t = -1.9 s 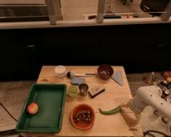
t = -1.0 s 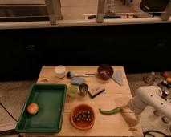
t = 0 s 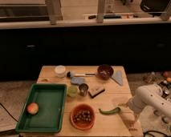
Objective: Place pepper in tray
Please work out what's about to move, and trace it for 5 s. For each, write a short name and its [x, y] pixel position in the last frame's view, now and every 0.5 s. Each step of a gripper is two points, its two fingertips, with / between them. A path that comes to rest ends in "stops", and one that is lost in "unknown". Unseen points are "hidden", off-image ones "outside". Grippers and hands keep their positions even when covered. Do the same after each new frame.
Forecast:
green chili pepper: [111, 112] [111, 112] [111, 112] [110, 114] [110, 116] [113, 114] [115, 113] [113, 113] [109, 113] [106, 112] [102, 112]
robot's right gripper: [136, 121]/[120, 107] [132, 122]/[116, 107] [127, 122]/[112, 107] [122, 121]/[112, 110] [116, 116]/[115, 114] [117, 115]/[117, 114] [121, 112]/[120, 111] [120, 111]/[119, 110] [117, 111]/[114, 108] [115, 111]/[111, 106] [108, 109]/[107, 108]

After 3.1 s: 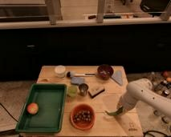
green chili pepper: [116, 113] [112, 113] [109, 113] [105, 112] [101, 112] [98, 112] [94, 112] [91, 112] [87, 112] [84, 112] [80, 112]
robot's right gripper: [121, 111]/[120, 110] [118, 111]/[116, 109] [117, 111]/[114, 107] [114, 111]/[110, 106] [108, 109]/[107, 108] [103, 108]/[102, 107] [102, 109]/[99, 106] [100, 111]/[93, 105] [94, 110]/[91, 107] [90, 109]/[88, 107] [86, 108]/[84, 107]

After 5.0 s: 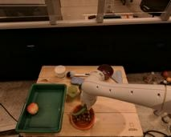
green chili pepper: [80, 112] [77, 112] [75, 112] [72, 112] [69, 113] [66, 113] [63, 113] [61, 114] [58, 114] [55, 114] [52, 114]
robot's right gripper: [86, 108]/[84, 107] [81, 108]/[80, 107] [78, 109]/[76, 107] [75, 109]/[73, 108] [73, 109]/[71, 108] [71, 109]/[69, 108] [68, 108]/[66, 107] [66, 108]/[64, 107] [64, 108]/[61, 107] [61, 108]/[59, 107] [58, 108]/[56, 108]

